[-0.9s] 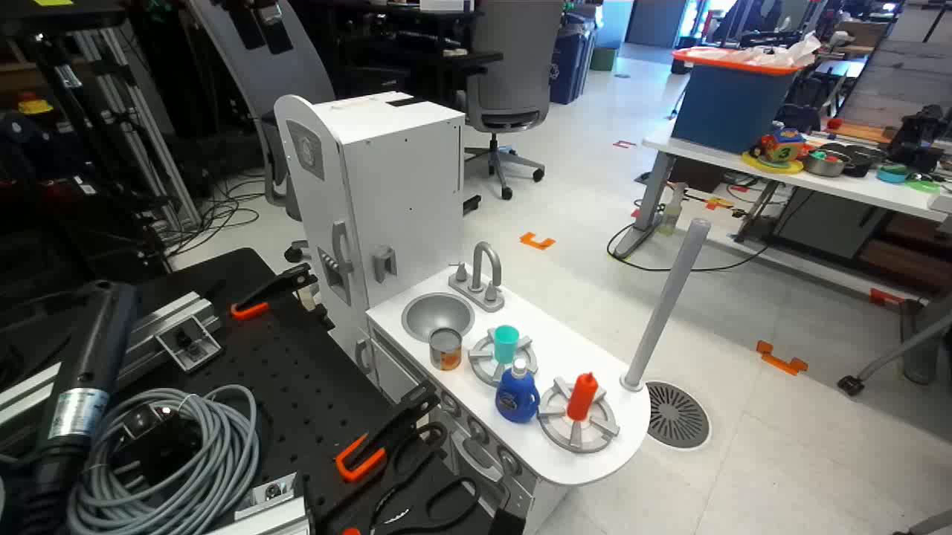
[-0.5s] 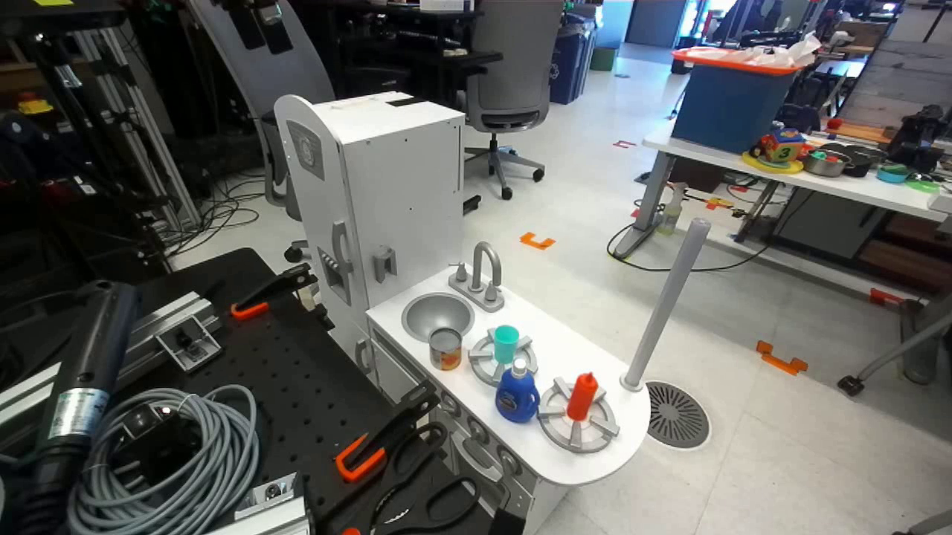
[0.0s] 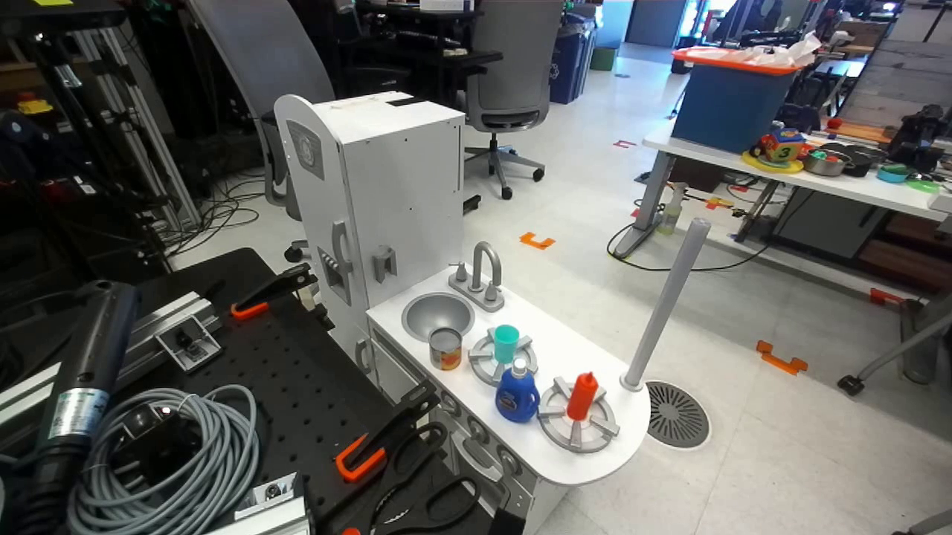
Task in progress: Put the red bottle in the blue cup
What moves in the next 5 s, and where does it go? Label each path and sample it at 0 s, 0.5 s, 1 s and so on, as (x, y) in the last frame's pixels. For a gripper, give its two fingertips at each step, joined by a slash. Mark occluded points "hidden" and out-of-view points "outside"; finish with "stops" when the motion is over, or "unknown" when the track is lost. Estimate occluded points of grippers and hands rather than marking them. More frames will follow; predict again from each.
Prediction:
gripper: (353, 39)/(325, 33) (506, 54)/(468, 42) (582, 144)/(543, 126) (604, 259)/(568, 237) (612, 345)/(577, 321) (607, 386)/(574, 363) (598, 381)/(569, 358) (601, 375)/(580, 348) (599, 394)/(582, 364) (592, 400)/(579, 375) (581, 396)/(576, 383)

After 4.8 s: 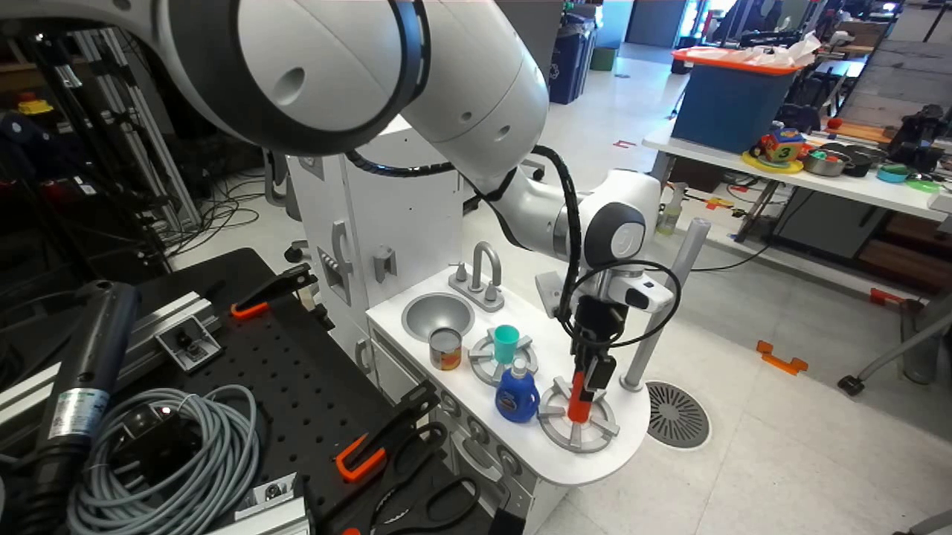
red bottle: (582, 397) (573, 359) (539, 310) (514, 288) (507, 299) (508, 307) (510, 309) (511, 312) (512, 316) (512, 321) (512, 325)
gripper: (585, 401)/(578, 386) (574, 368)/(570, 357) (531, 289)/(528, 279) (514, 294)/(510, 284) (504, 304)/(499, 293) (509, 312)/(504, 300) (509, 313)/(505, 300) (513, 316)/(508, 303) (510, 327)/(506, 314) (508, 334)/(503, 321) (510, 340)/(502, 318)

